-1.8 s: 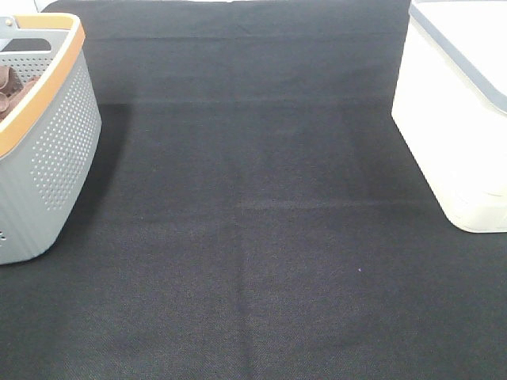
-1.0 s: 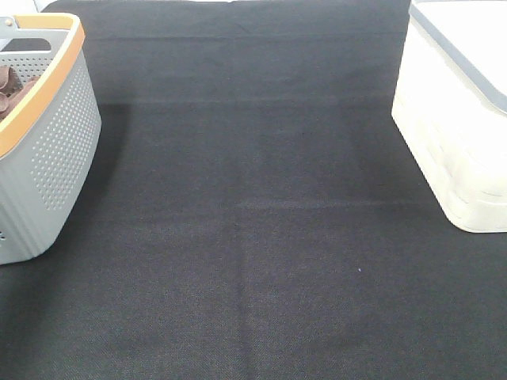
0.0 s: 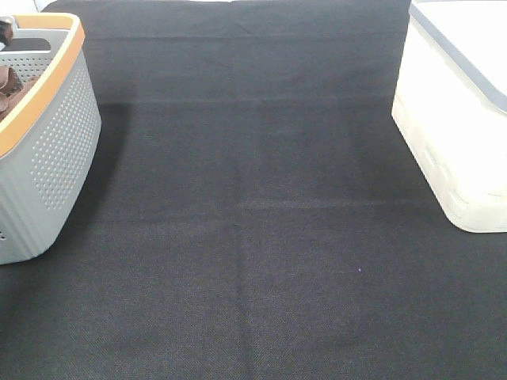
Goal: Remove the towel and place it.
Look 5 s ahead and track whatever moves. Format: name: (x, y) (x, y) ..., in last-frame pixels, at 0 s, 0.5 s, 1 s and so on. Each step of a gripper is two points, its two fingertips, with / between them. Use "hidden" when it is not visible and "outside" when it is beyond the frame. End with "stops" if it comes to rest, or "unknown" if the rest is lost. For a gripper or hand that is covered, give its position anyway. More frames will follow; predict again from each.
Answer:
brown towel: (8, 101) (8, 101) (8, 101) (8, 101) (8, 101) (8, 100) (8, 96) (7, 87) (10, 69) (12, 61) (38, 43)

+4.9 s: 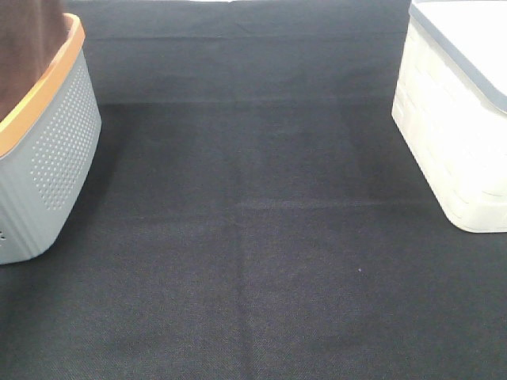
brown towel: (25, 44) (121, 37) (242, 63) (207, 82) (249, 120) (226, 96) (211, 102) (217, 119) (296, 146) (307, 146) (318, 146)
right gripper: outside outside outside (452, 134)/(491, 101) (417, 44)/(455, 17) outside outside outside outside outside outside

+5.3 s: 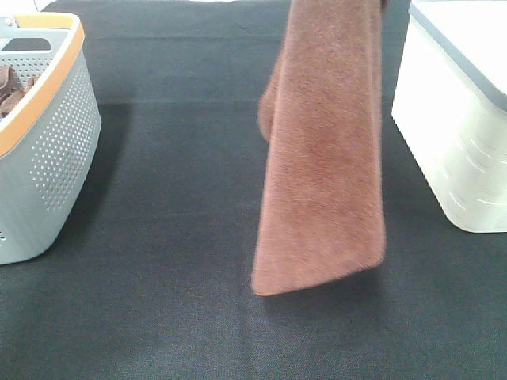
brown towel: (325, 146) (287, 133) (267, 117) (273, 96) (280, 76) (264, 76) (264, 79) (272, 78) (324, 88) (299, 81) (287, 75)
right gripper: outside outside (269, 2)/(287, 4) outside outside outside outside outside (258, 24)/(279, 19) (269, 22)/(285, 16) (265, 19)/(280, 14)

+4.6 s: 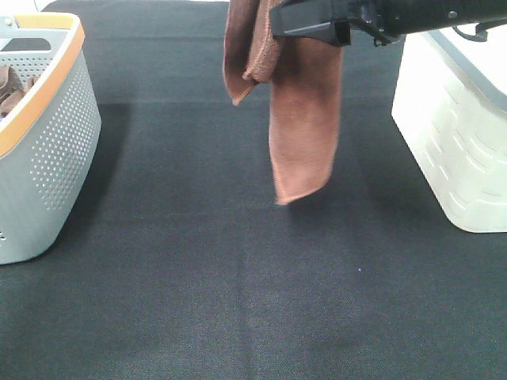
brown towel: (292, 79) (287, 75) (285, 80) (285, 84) (286, 97) (281, 93) (263, 81) (250, 67) (250, 57) (250, 82) (253, 125)
right gripper: (271, 21)/(287, 16) (263, 18)/(278, 14) (255, 13)/(271, 10) (273, 26)/(280, 23) (300, 54)/(304, 48) (341, 44)/(344, 40) (375, 13)/(380, 11) outside outside (307, 52)/(311, 49) (324, 126)/(329, 125)

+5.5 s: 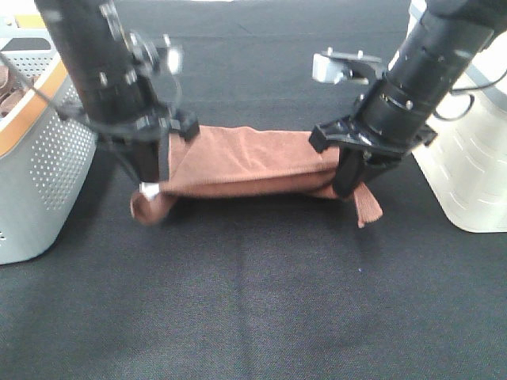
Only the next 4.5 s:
brown towel: (255, 165) (258, 199) (259, 211) stops
left gripper: (145, 185)/(152, 184) (122, 216)/(153, 224) (105, 206)/(172, 229) (68, 117)/(109, 135) outside outside outside outside outside outside
right gripper: (340, 196)/(346, 195) (344, 230)/(375, 224) (345, 230)/(395, 220) (383, 173)/(439, 166) outside outside outside outside outside outside

